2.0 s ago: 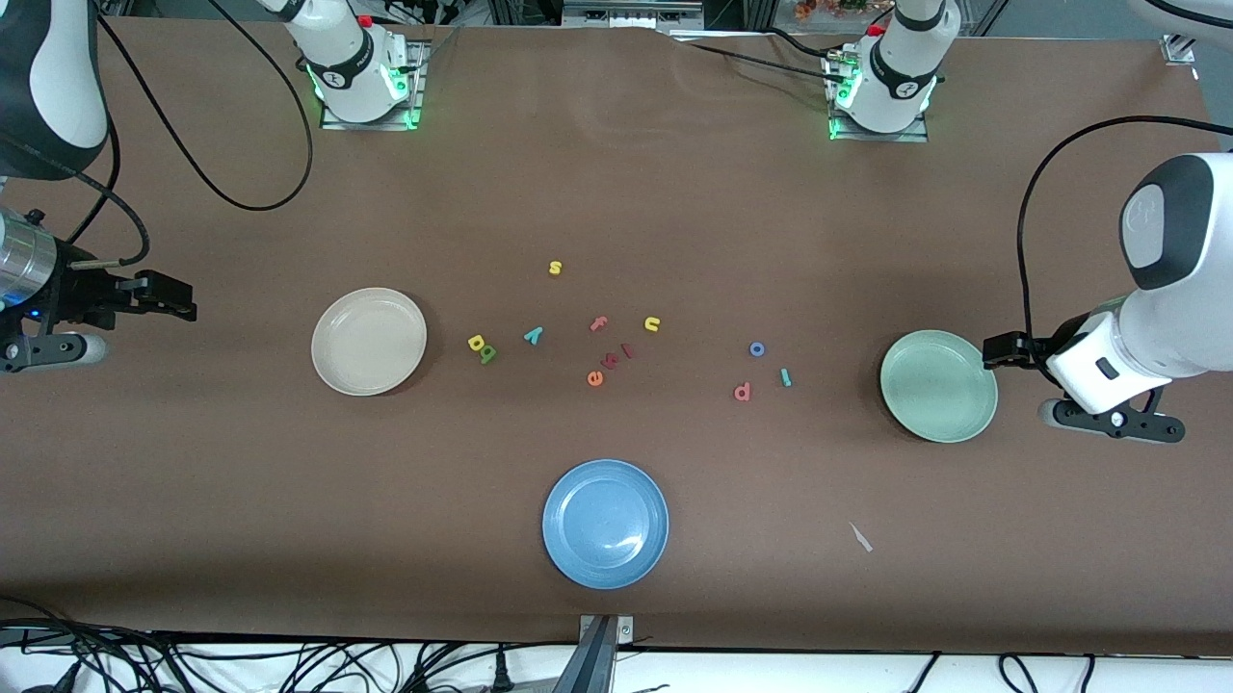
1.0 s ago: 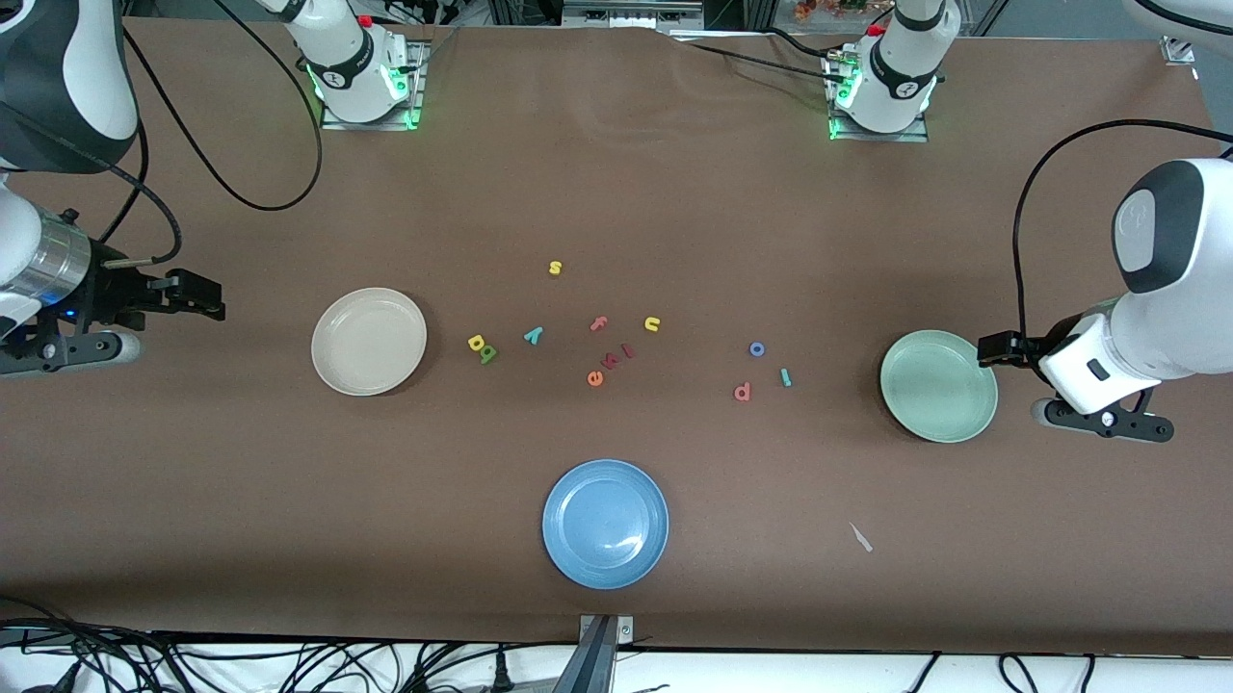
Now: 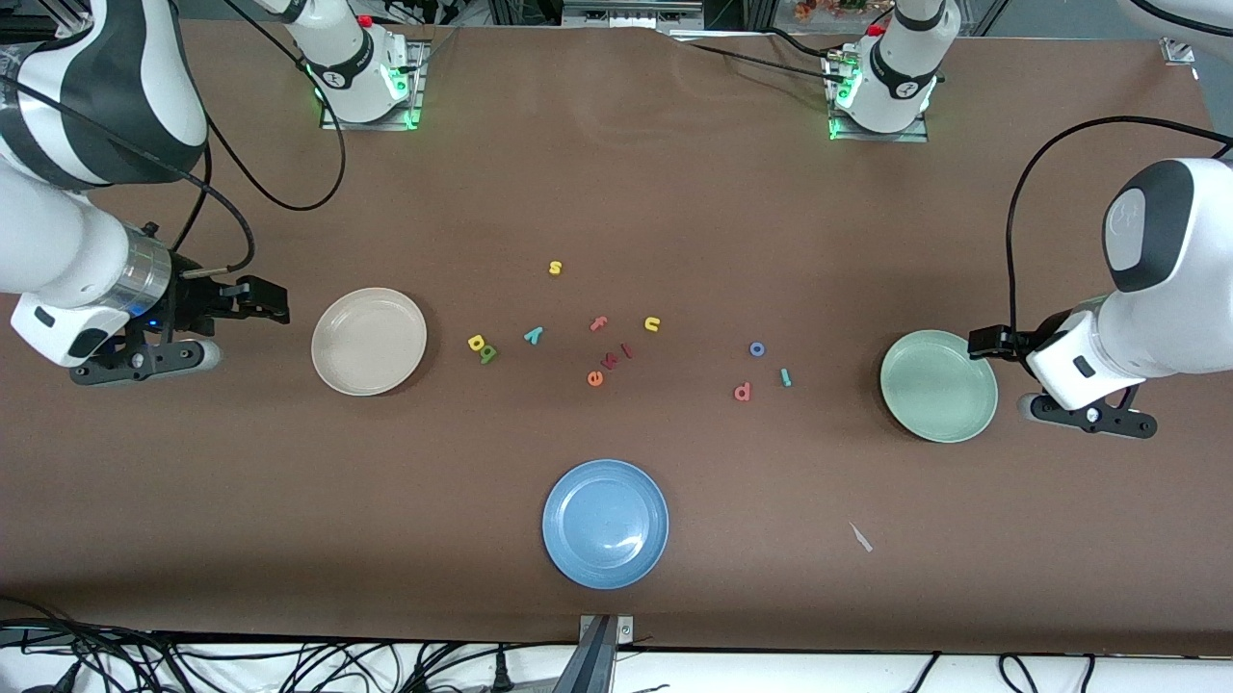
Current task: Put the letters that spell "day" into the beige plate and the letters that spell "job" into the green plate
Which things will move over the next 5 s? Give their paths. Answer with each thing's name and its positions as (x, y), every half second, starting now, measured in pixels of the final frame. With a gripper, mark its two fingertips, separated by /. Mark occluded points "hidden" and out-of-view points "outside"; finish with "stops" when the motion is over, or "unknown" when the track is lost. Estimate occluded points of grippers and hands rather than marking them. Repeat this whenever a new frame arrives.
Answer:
robot's left gripper: (974, 352)/(1042, 365) (973, 352)/(1040, 364) (972, 351)/(1039, 364) (972, 351)/(1039, 364) (971, 351)/(1038, 364) (969, 350)/(1036, 363) (968, 349)/(1034, 362) (968, 349)/(1034, 362) (967, 349)/(1033, 362) (909, 348)/(972, 357) (807, 378)/(861, 374)
robot's right gripper: (215, 328)/(284, 317) (206, 328)/(274, 318) (194, 328)/(262, 319) (186, 328)/(255, 319) (186, 328)/(254, 319) (185, 327)/(252, 319) (185, 327)/(252, 318) (185, 327)/(252, 318) (178, 327)/(246, 319) (179, 326)/(247, 318) (257, 338)/(322, 333)

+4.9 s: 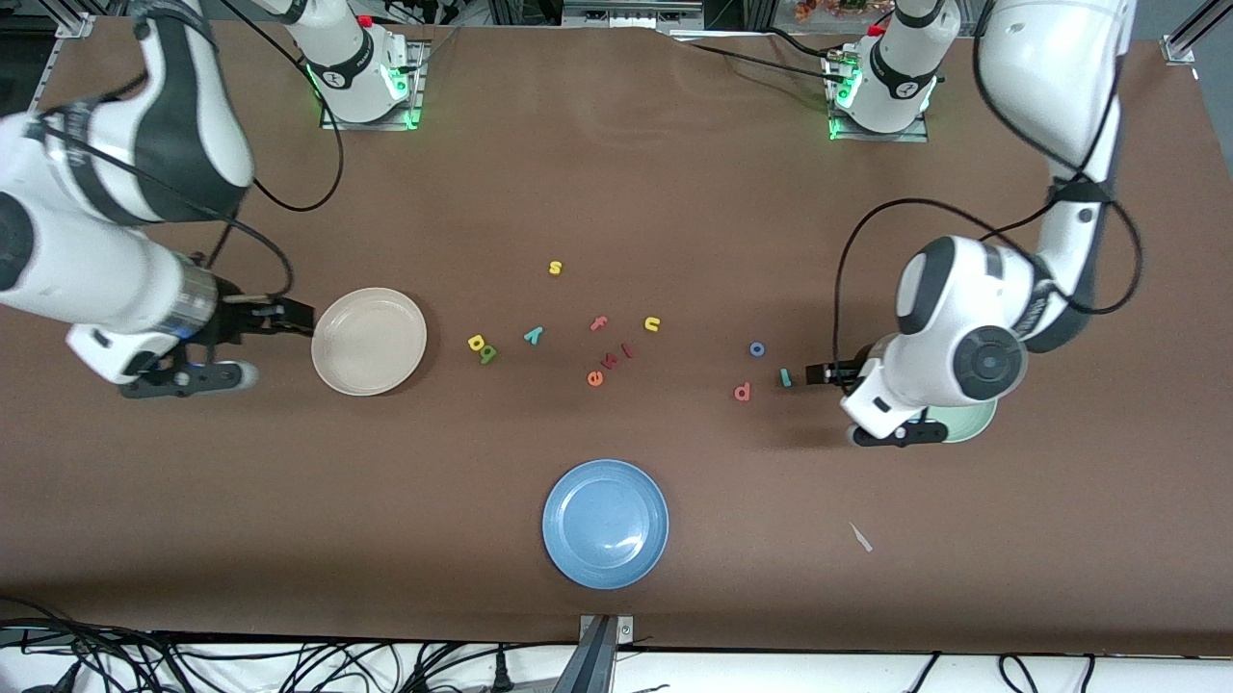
teal letter j: (784, 377) hidden hidden hidden hidden hidden hidden hidden (956, 370) stops
robot's left gripper: (816, 375)/(871, 372) (777, 374)/(823, 367) (774, 377)/(806, 371) (781, 378)/(790, 376) (830, 375)/(834, 375) (950, 366)/(954, 366) (956, 372)/(978, 375) (843, 369)/(899, 364) (719, 384)/(765, 376) (718, 389)/(760, 385) (719, 389)/(759, 388)
robot's right gripper: (241, 336)/(307, 330) (332, 350)/(393, 347) (395, 346)/(452, 345) (426, 355)/(479, 345) (429, 349)/(478, 332) (439, 348)/(485, 330) (450, 349)/(495, 330) (456, 349)/(497, 329) (455, 349)/(491, 332) (458, 348)/(483, 336) (459, 348)/(480, 338)

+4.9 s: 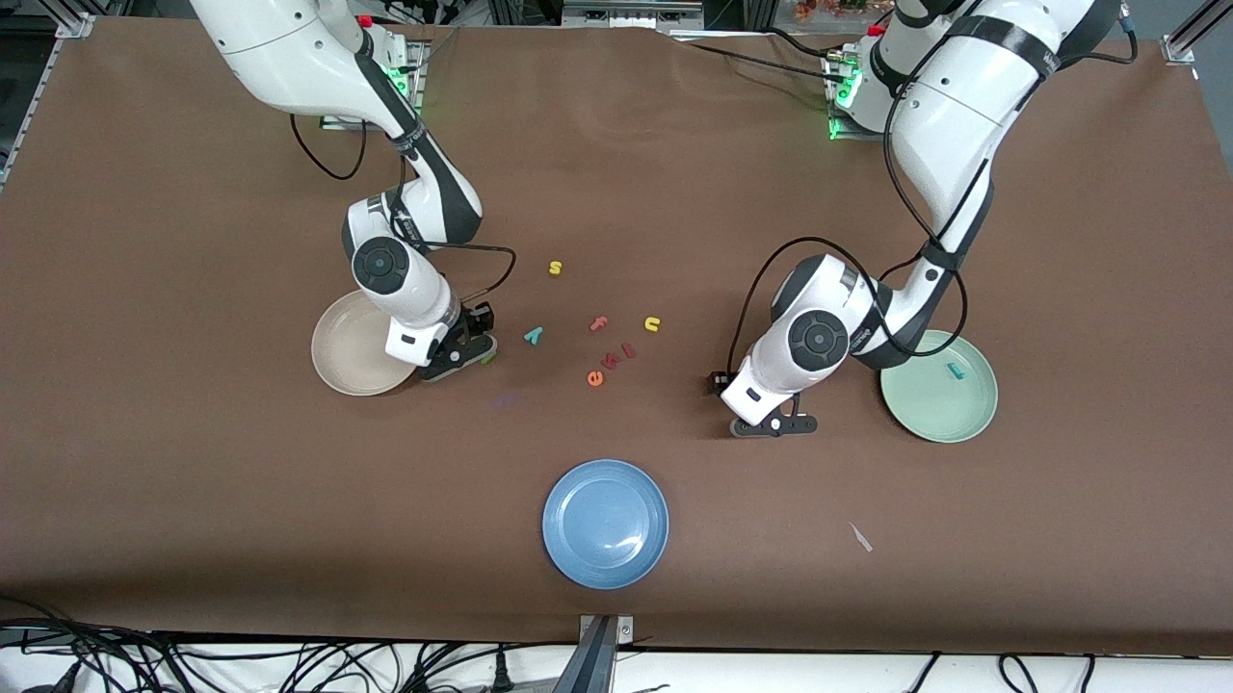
robot's left gripper: (718, 389)/(760, 388) (724, 389)/(753, 389) (731, 390)/(746, 390) (770, 387)/(784, 386) (909, 371)/(923, 372) (915, 369)/(945, 374) (805, 363)/(859, 355) (737, 359)/(778, 350) (740, 358)/(774, 350) (746, 353)/(758, 350) (759, 361)/(771, 358)
robot's right gripper: (459, 348)/(481, 337) (463, 347)/(476, 341) (416, 344)/(430, 337) (353, 347)/(367, 339) (342, 350)/(377, 331) (406, 349)/(443, 332) (456, 359)/(492, 345) (463, 359)/(498, 345) (470, 360)/(504, 346) (479, 358)/(498, 350) (478, 356)/(493, 350)

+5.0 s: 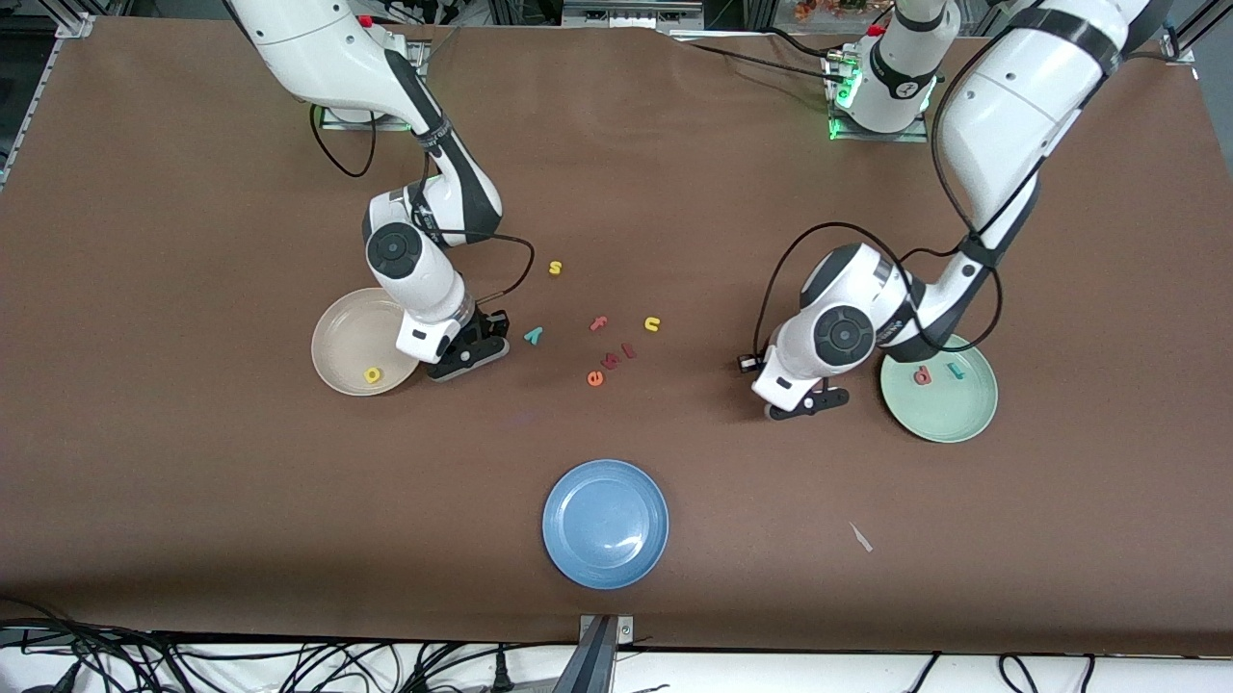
robot's left gripper: (760, 362)/(772, 359) (886, 371)/(900, 371) (905, 386)/(920, 385) (911, 397)/(966, 396) (973, 354)/(1047, 354) (968, 354)/(1042, 356) (963, 356)/(1037, 359) (945, 359)/(1019, 364) (933, 341)/(1009, 349) (922, 325)/(999, 336) (937, 326)/(1015, 336)
robot's right gripper: (477, 356)/(492, 350) (383, 351)/(398, 343) (361, 346)/(388, 330) (400, 341)/(427, 327) (482, 329)/(512, 322) (514, 328)/(546, 324) (520, 330)/(551, 327) (519, 332)/(550, 329) (522, 333)/(544, 331) (529, 333)/(538, 332) (521, 336)/(528, 335)

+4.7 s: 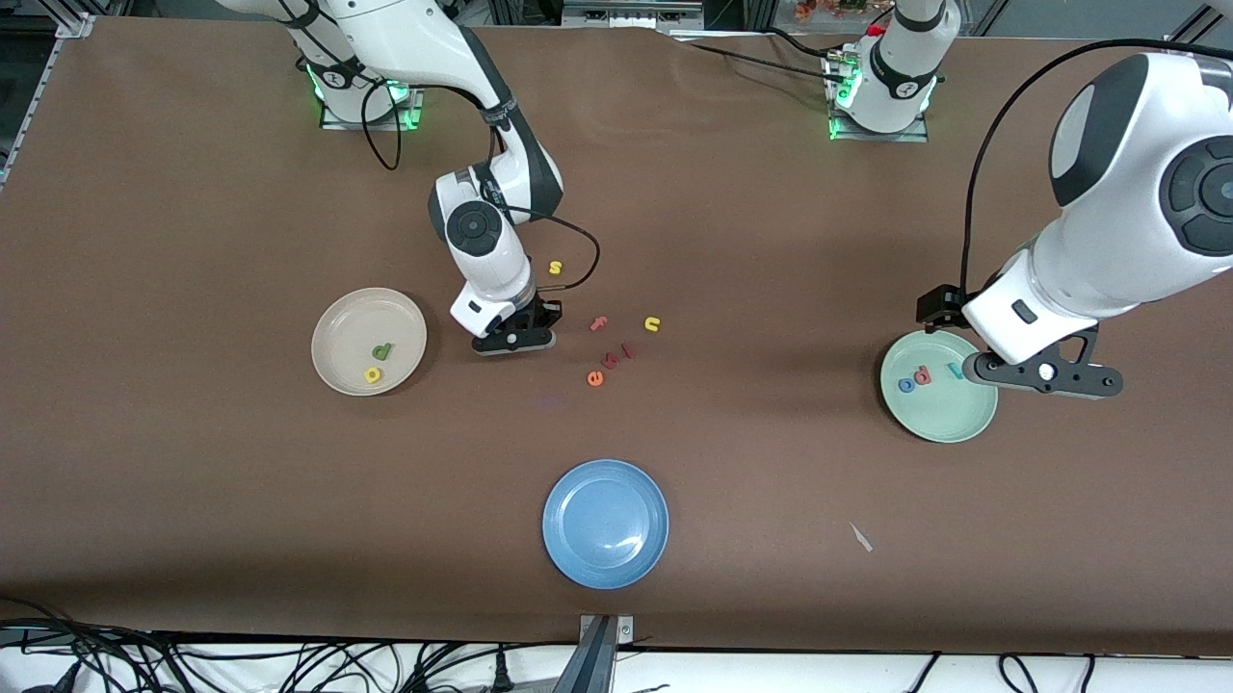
robot's left gripper: (930, 325)/(1007, 335) (938, 326)/(1016, 336) (939, 327)/(1017, 336) (941, 327)/(1018, 336) (943, 328)/(1020, 336) (943, 328)/(1021, 336) (942, 327)/(1019, 336) (942, 327)/(1020, 336) (958, 328)/(1032, 334) (980, 337)/(1053, 341) (1000, 344)/(1071, 344)
robot's right gripper: (530, 333)/(537, 332) (505, 338)/(512, 337) (430, 335)/(438, 333) (346, 325)/(354, 323) (302, 327)/(326, 320) (277, 339)/(331, 324) (216, 370)/(279, 357) (216, 345)/(283, 341) (219, 349)/(288, 342) (166, 293)/(243, 287) (134, 281)/(208, 279)

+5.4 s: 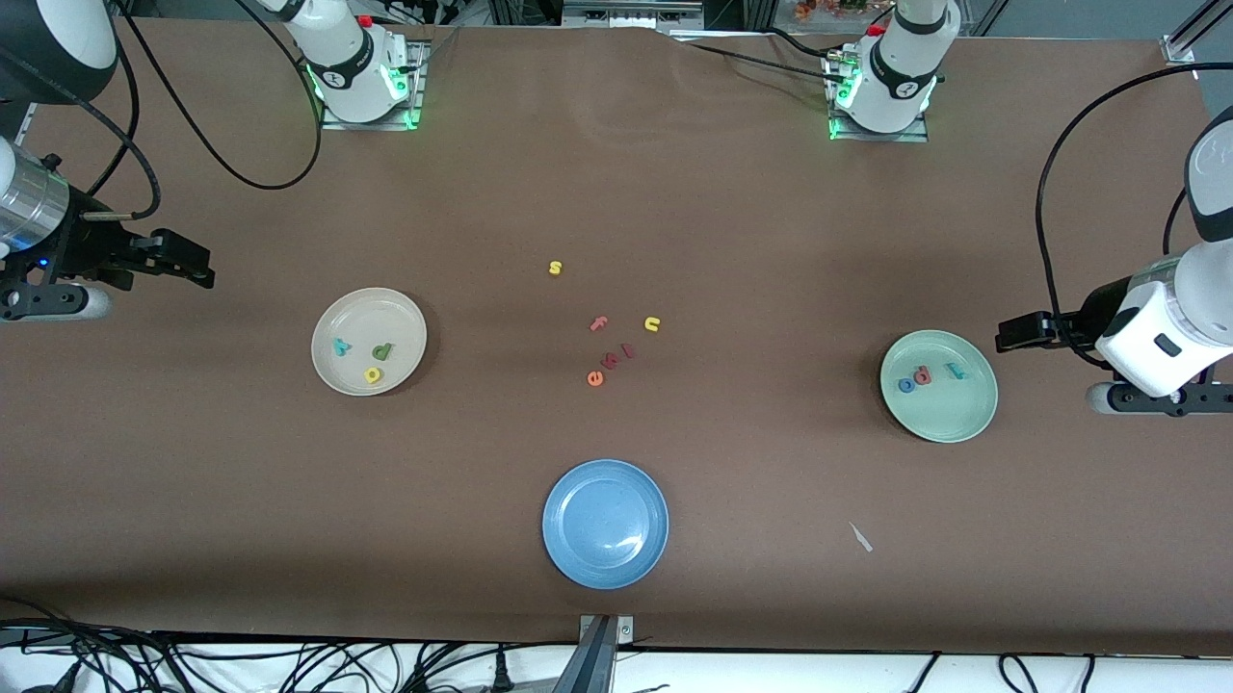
robot's right gripper: (135, 283)/(209, 281) (108, 286)/(182, 285) (101, 287)/(176, 285) (110, 286)/(186, 282) (108, 280)/(185, 277) (109, 281)/(185, 275) (115, 283)/(191, 276) (118, 284)/(195, 276) (124, 281)/(200, 274) stops

